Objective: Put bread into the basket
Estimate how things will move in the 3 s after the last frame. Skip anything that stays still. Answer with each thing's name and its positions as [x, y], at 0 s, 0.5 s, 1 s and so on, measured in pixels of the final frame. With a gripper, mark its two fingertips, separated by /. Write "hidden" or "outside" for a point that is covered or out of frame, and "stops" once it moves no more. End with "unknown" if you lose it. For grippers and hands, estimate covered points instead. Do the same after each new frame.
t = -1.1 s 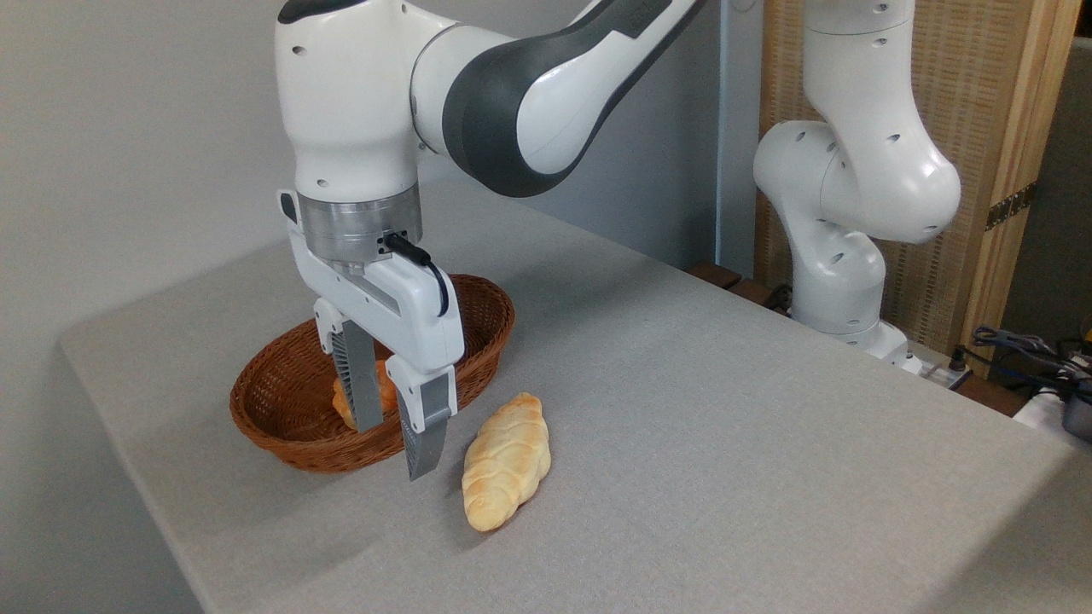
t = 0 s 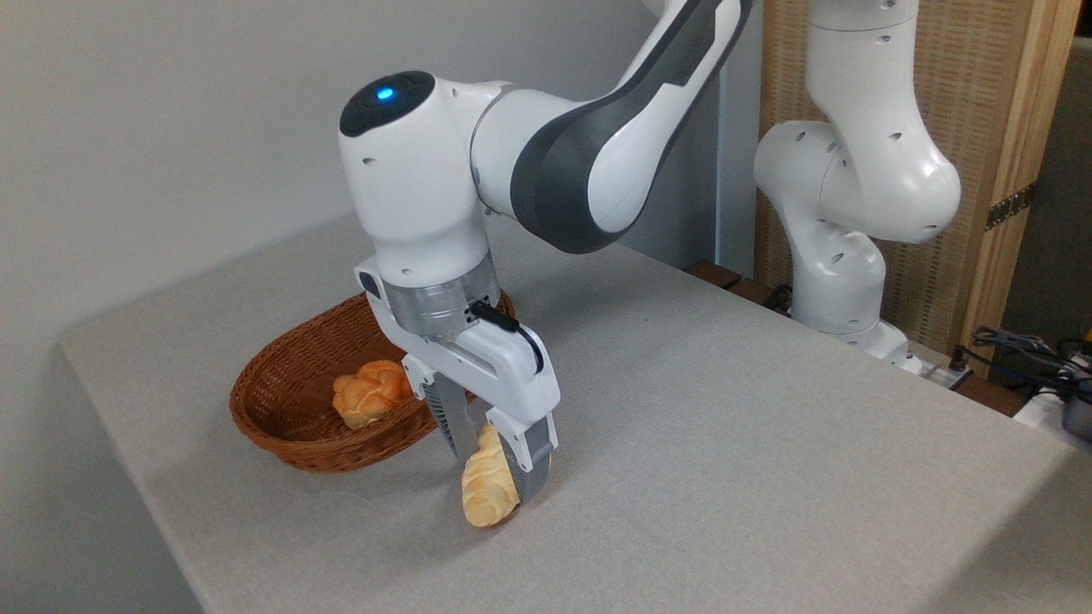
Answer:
long pale bread roll: [507, 462] [503, 465] [503, 467] [503, 468] [467, 424] [405, 350] [369, 305]
robot gripper: [467, 466]/[529, 500] [469, 466]/[525, 500] [473, 467]/[517, 496] [477, 470]/[508, 489] [444, 425]/[466, 439] [384, 349]/[403, 363] [348, 304]/[365, 317]

